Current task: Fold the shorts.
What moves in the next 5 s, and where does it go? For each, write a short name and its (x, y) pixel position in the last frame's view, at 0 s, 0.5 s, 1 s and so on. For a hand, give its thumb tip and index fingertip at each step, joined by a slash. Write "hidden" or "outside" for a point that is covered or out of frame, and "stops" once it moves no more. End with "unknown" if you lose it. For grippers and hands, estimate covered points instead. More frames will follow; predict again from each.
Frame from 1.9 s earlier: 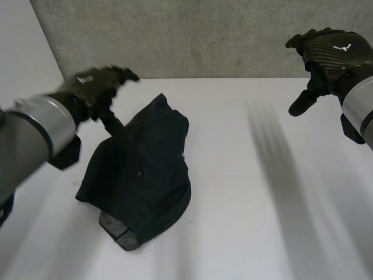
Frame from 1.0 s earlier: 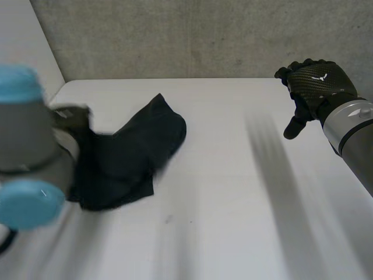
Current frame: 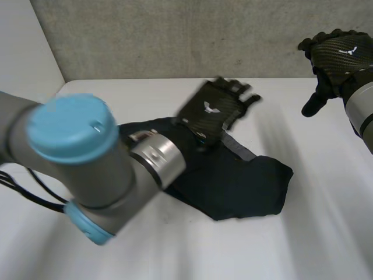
dark green shorts: (204, 167) (204, 167) (187, 158) (176, 163) (174, 178) (177, 173) (186, 164) (171, 178) (173, 191) (148, 138) (122, 85)
left robot hand: (224, 146)/(260, 97) (136, 174)/(152, 121) (121, 120)/(131, 91) (124, 96)/(132, 69) (134, 140)/(142, 100) (125, 184)/(130, 156) (133, 175)/(139, 160) (111, 166)/(118, 155) (114, 173)/(121, 162) (108, 99)/(115, 85) (102, 24)/(108, 9)
right robot hand: (305, 113)/(299, 48) (286, 205)/(246, 160) (284, 172)/(259, 145) (268, 161)/(254, 142) (243, 170)/(232, 149) (243, 163)/(232, 143) (251, 156)/(239, 137) (244, 184)/(228, 144) (242, 201)/(233, 187) (244, 124)/(235, 106) (245, 48)/(238, 24)

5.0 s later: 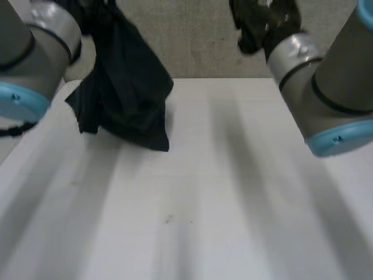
dark green shorts: (122, 85) (126, 101) (129, 118) (140, 130) (177, 128) (180, 129) (165, 48) (177, 118) (182, 146) stops
left robot hand: (102, 24)/(108, 9) (106, 39)/(114, 24) (110, 53)/(119, 40) (111, 70)/(122, 59) (107, 100)/(116, 89) (121, 103)/(129, 93) (103, 34)/(108, 19) (111, 133)/(121, 100) (116, 175)/(128, 144) (120, 179)/(133, 162) (121, 183)/(133, 167)
right robot hand: (245, 48)/(238, 24) (225, 80)/(216, 55) (205, 112)/(194, 86) (203, 129)/(189, 104) (252, 102)/(238, 84) (235, 113)/(224, 98) (229, 76)/(219, 57) (225, 151)/(214, 137) (224, 183)/(213, 169) (224, 186)/(215, 170) (225, 186)/(215, 170)

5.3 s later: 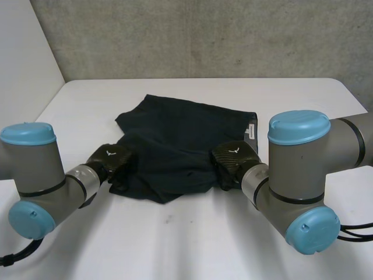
dark green shorts: (183, 146) (183, 147) (184, 147) (184, 146) (185, 146) (186, 155) (183, 145) (178, 131) (178, 139) (186, 73) (188, 86)
left robot hand: (121, 185)/(133, 168) (122, 187)/(132, 171) (122, 187)/(132, 172) (122, 187)/(132, 172) (122, 187)/(132, 173) (102, 191)/(111, 177) (83, 161)/(93, 147) (64, 122)/(76, 108) (77, 114)/(88, 101) (88, 51)/(97, 47) (99, 107)/(107, 99)
right robot hand: (225, 186)/(216, 170) (225, 186)/(216, 170) (227, 186)/(218, 169) (230, 185)/(220, 169) (233, 185)/(222, 169) (251, 199)/(240, 176) (267, 172)/(254, 149) (282, 135)/(268, 112) (277, 121)/(264, 103) (270, 56)/(261, 46) (263, 103)/(252, 91)

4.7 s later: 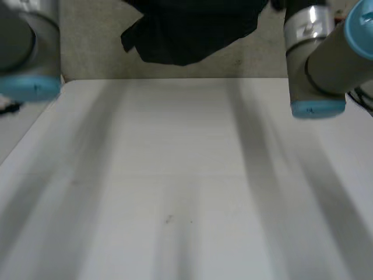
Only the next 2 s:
dark green shorts: (189, 17) (186, 131) (189, 158) (190, 158) (192, 156)
left robot hand: (79, 0)/(87, 0) (112, 178)/(119, 165) (106, 202)/(121, 169) (109, 205)/(120, 177) (108, 209)/(117, 195)
right robot hand: (275, 7)/(267, 0) (254, 166)/(242, 152) (276, 204)/(260, 183) (281, 205)/(266, 185) (281, 206)/(266, 186)

